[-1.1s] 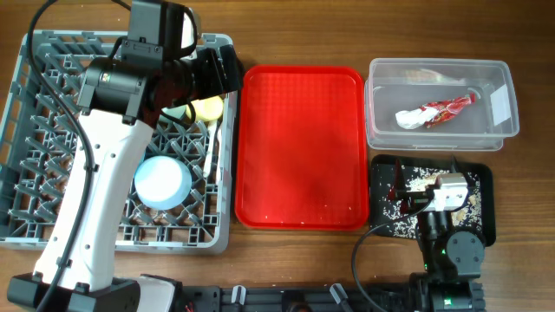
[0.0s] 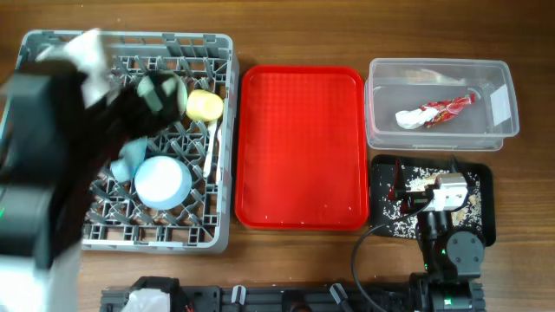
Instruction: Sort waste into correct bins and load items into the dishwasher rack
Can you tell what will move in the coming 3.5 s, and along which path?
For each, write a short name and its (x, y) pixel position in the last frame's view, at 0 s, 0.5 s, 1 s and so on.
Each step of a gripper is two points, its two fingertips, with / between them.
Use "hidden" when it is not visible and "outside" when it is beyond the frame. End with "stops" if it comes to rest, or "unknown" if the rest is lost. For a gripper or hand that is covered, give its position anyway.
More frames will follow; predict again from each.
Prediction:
robot's left gripper: (118, 103)/(170, 84) (117, 206)/(161, 185) (130, 154)/(168, 152) (148, 168)/(185, 161) (146, 163)/(193, 167) stops

